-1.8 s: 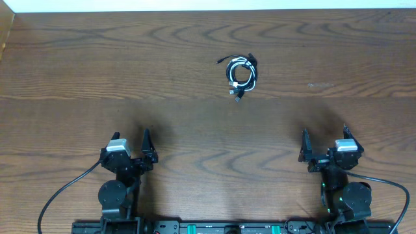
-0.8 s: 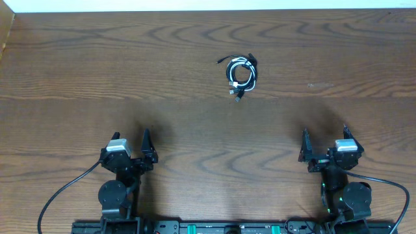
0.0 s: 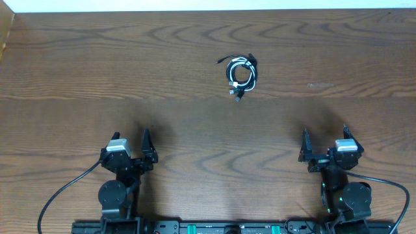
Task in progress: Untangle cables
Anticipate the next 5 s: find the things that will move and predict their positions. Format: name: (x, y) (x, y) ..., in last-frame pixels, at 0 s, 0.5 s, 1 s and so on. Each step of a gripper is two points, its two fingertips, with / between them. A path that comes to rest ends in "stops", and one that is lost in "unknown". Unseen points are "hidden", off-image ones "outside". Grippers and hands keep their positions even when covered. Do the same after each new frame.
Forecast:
robot's left gripper: (120, 133)/(147, 130) (120, 133)/(147, 130) (120, 133)/(147, 130) (119, 133)/(147, 130) (111, 126)/(140, 124) (97, 116)/(133, 117) (113, 93)/(146, 94) (138, 98)/(164, 93) (164, 98)/(165, 98) (167, 109)/(168, 109) (170, 101)/(180, 97)

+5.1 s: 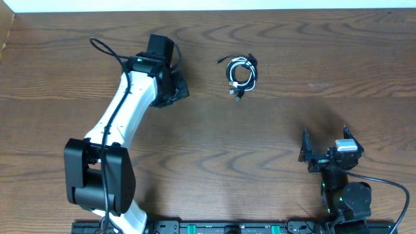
black cable: (242, 73) (242, 73) (242, 73) (242, 73) (242, 73) (241, 77) (236, 89) (223, 97) (218, 103) stops
white cable: (242, 75) (242, 75) (242, 75) (242, 75) (242, 75) (239, 80) (234, 92) (221, 101) (216, 106) stops
robot's left gripper: (171, 98)/(185, 92) (168, 87)/(196, 76) (166, 80)/(193, 70) (192, 82)/(218, 77) (207, 75)/(235, 71) (225, 82)/(231, 82) (221, 93)/(223, 93) (210, 95)/(212, 95) (196, 96)/(213, 99) (195, 97)/(225, 98) (198, 102)/(225, 95)

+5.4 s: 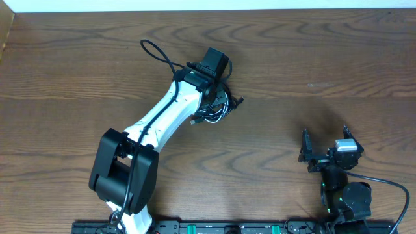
black cable: (218, 104) (218, 104) (218, 104) (218, 104) (218, 105) (218, 105) (218, 105) (215, 108) (212, 113) stops
white cable: (215, 107) (215, 107) (215, 107) hidden hidden hidden hidden hidden (204, 110) stops
robot's left gripper: (211, 101)/(212, 100) (214, 102)/(215, 102) (210, 102)/(217, 100) (211, 99)/(222, 96) (226, 105)/(234, 102) (225, 108)/(232, 104) (223, 107)/(230, 102) (223, 107)/(228, 105) (213, 122)/(214, 122) (208, 125)/(214, 124) (211, 124)/(217, 122)

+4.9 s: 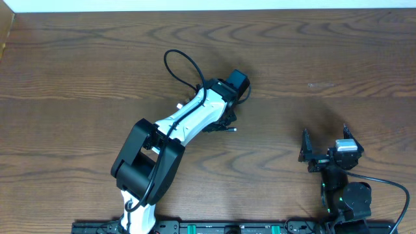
black cable: (211, 116) (212, 115) (213, 115) (213, 115) (216, 114) (217, 113) (218, 112) (220, 113) (223, 112) stops
white cable: (202, 112) (203, 110) (203, 110) (204, 110) (207, 109) (208, 109) (209, 108) (213, 107) (219, 107) stops
robot's left gripper: (211, 124)/(218, 122) (213, 125)/(219, 123) (213, 126)/(219, 123) (214, 125)/(220, 122) (214, 125)/(225, 120) (211, 127)/(229, 118) (217, 125)/(227, 119) (223, 123)/(224, 122) (221, 117)/(222, 116) (215, 112)/(216, 112) (221, 110)/(222, 110)

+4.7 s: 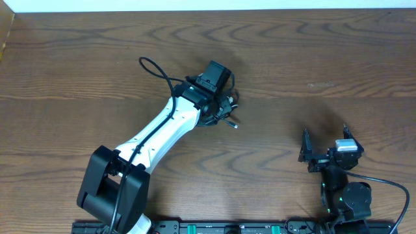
black cable: (220, 109) (223, 110) (223, 110) (223, 110) (225, 110) (232, 112) (240, 112) (242, 111) (244, 112) (245, 113) (247, 114)
white cable: (220, 107) (222, 107) (222, 107) (222, 107) (225, 108) (233, 111) (242, 114) (244, 113) (245, 115) (247, 116) (249, 117)
robot's left gripper: (218, 111)/(219, 110) (222, 110)/(223, 109) (222, 109)/(223, 108) (222, 109)/(223, 108) (223, 110)/(224, 110) (230, 108)/(231, 108) (238, 103)/(239, 102) (240, 102)/(241, 102) (243, 101)/(244, 101) (246, 101)/(247, 101) (251, 102)/(252, 101)
robot's right gripper: (305, 131)/(342, 129) (305, 131)/(342, 129) (305, 131)/(342, 129) (305, 131)/(342, 129) (305, 131)/(342, 129) (289, 136)/(322, 126) (281, 119)/(310, 108) (260, 113)/(263, 114) (255, 111)/(258, 117) (252, 109)/(254, 117) (251, 109)/(253, 118)

